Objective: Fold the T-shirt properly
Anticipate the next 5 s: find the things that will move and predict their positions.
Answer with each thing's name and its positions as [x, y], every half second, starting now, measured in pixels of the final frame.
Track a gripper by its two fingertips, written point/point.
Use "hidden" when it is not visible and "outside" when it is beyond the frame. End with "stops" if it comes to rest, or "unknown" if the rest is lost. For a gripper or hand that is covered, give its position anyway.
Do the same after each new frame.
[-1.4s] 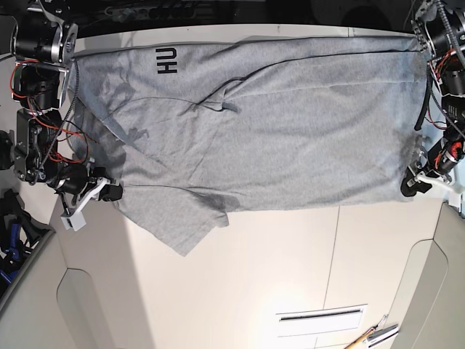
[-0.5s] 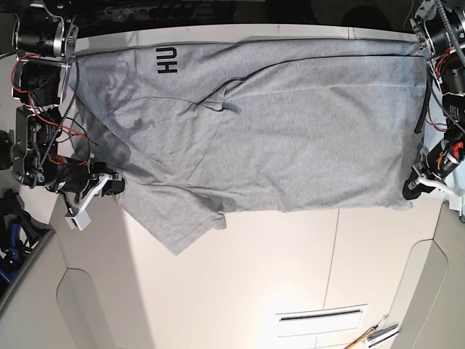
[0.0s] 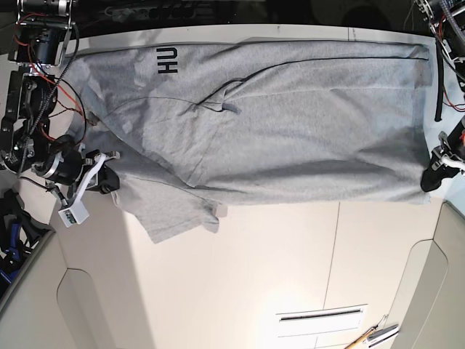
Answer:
grey T-shirt: [243, 129] [240, 116] [236, 103] [233, 95] [233, 95] [232, 95] [232, 95] [232, 95] [233, 94] [236, 91] [239, 88]
robot's left gripper: [422, 191]/[422, 191] [437, 148]/[436, 148] [429, 126]/[428, 126] [426, 120]/[425, 120] [428, 119]/[423, 119] [432, 125]/[423, 125] stops
robot's right gripper: [111, 189]/[110, 189] [100, 170]/[99, 171] [87, 140]/[86, 140] [92, 119]/[91, 119] [93, 117]/[86, 119] [90, 124]/[82, 126] [74, 179]/[64, 180] [128, 179]/[112, 182] [153, 175]/[152, 175] [150, 159]/[150, 159] [175, 86]/[174, 86]

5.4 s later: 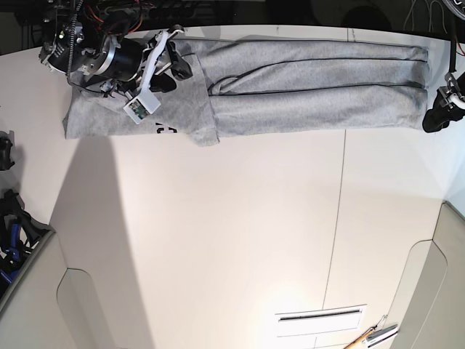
grey T-shirt: [239, 88] [239, 88] [239, 88] [239, 88] [239, 88] [239, 88] [239, 88] [236, 88] [227, 89] [213, 89] [199, 89]
robot's left gripper: [432, 127]/[423, 127] [458, 117]/[446, 119] [449, 83]/[437, 88] [439, 90]/[431, 96] [429, 87]/[419, 93] [422, 93]/[411, 98] [409, 91]/[403, 95] [401, 103]/[400, 103] [364, 113]/[362, 112] [280, 103]/[279, 102] [247, 95]/[246, 93]
robot's right gripper: [183, 80]/[169, 89] [175, 94]/[161, 103] [161, 100]/[147, 108] [161, 100]/[146, 108] [161, 100]/[147, 108] [161, 100]/[147, 108] [161, 101]/[147, 109] [153, 105]/[138, 112] [93, 119]/[77, 122] [84, 120]/[69, 122] [84, 120]/[69, 122]

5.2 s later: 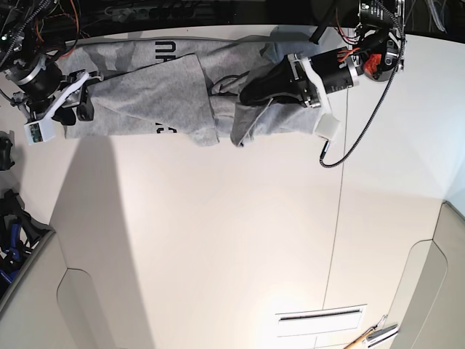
robot's left gripper: [246, 96]/[245, 94] [249, 101]/[242, 91] [250, 103]/[242, 93] [250, 102]/[242, 92] [250, 106]/[242, 96] [251, 109]/[243, 99] [252, 108]/[244, 97] stops
robot's right gripper: [84, 120]/[69, 122] [84, 120]/[69, 122] [82, 120]/[58, 124] [64, 112]/[40, 115] [75, 93]/[54, 91] [78, 91]/[57, 89] [36, 99]/[14, 100] [38, 101]/[16, 101] [20, 120]/[7, 112] [56, 116]/[47, 108] [63, 113]/[54, 103]

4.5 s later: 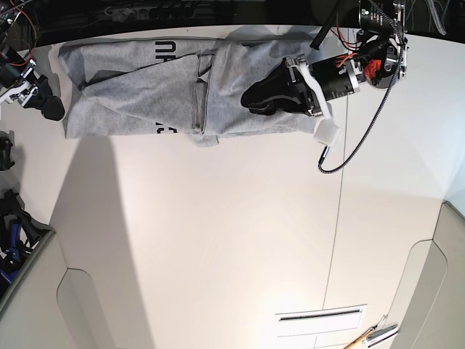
grey T-shirt: [193, 88] [193, 88] [193, 88] [193, 88] [193, 87] [194, 90] [202, 91] [239, 87] [283, 81] [302, 79] [311, 77]
robot's left gripper: [253, 106]/[244, 95] [253, 106]/[244, 95] [253, 106]/[244, 95] [253, 106]/[244, 95] [306, 130]/[296, 123] [363, 129]/[362, 129] [359, 91]/[358, 91] [363, 81]/[362, 81] [363, 81]/[362, 80] [376, 78]/[375, 78] [377, 74]/[376, 74]
robot's right gripper: [56, 116]/[47, 108] [63, 113]/[54, 103] [81, 111]/[70, 103] [83, 100]/[77, 97] [82, 99]/[81, 98] [77, 112]/[76, 111] [81, 135]/[79, 135] [209, 119]/[207, 119] [296, 106]/[295, 107] [335, 91]/[334, 92] [335, 73]/[333, 75]

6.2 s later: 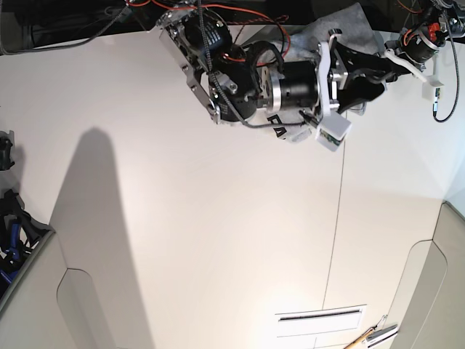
grey T-shirt: [318, 71] [318, 71] [318, 71] [318, 71] [318, 71] [318, 71] [317, 70] [316, 66] [319, 62] stops
robot's left gripper: [378, 76]/[377, 76] [379, 78]/[378, 78] [414, 116]/[413, 116] [357, 87]/[344, 79] [318, 77]/[303, 66] [309, 58]/[307, 56] [340, 41]/[337, 39] [350, 32]/[348, 30] [359, 23]/[357, 21] [372, 39]/[352, 28] [438, 60]/[417, 54]
robot's right gripper: [388, 81]/[380, 97] [309, 170]/[309, 170] [313, 118]/[313, 118] [314, 120]/[314, 120] [314, 124]/[314, 125] [307, 120]/[307, 120] [306, 116]/[305, 116] [319, 136]/[319, 136] [327, 159]/[327, 159] [333, 141]/[333, 142] [341, 77]/[341, 77]

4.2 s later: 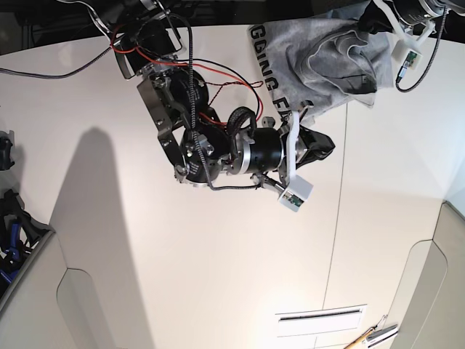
grey T-shirt: [319, 63] [321, 61] [321, 61] [322, 61] [322, 61] [323, 62] [327, 69] [277, 130] [208, 173] [179, 170] [177, 169]
robot's left gripper: [362, 27]/[356, 23] [408, 57]/[387, 47] [437, 60]/[416, 54] [437, 61]/[416, 54] [437, 61]/[416, 55] [437, 62]/[416, 56] [437, 72]/[415, 66] [435, 79]/[414, 73] [432, 81]/[411, 75] [433, 88]/[412, 81] [433, 88]/[412, 81]
robot's right gripper: [328, 155]/[328, 155] [330, 125]/[330, 125] [346, 76]/[346, 76] [317, 113]/[316, 113] [327, 72]/[327, 72] [338, 69]/[338, 69] [320, 85]/[320, 85] [250, 154]/[250, 154] [181, 158]/[181, 158] [174, 220]/[174, 220] [213, 199]/[213, 199]

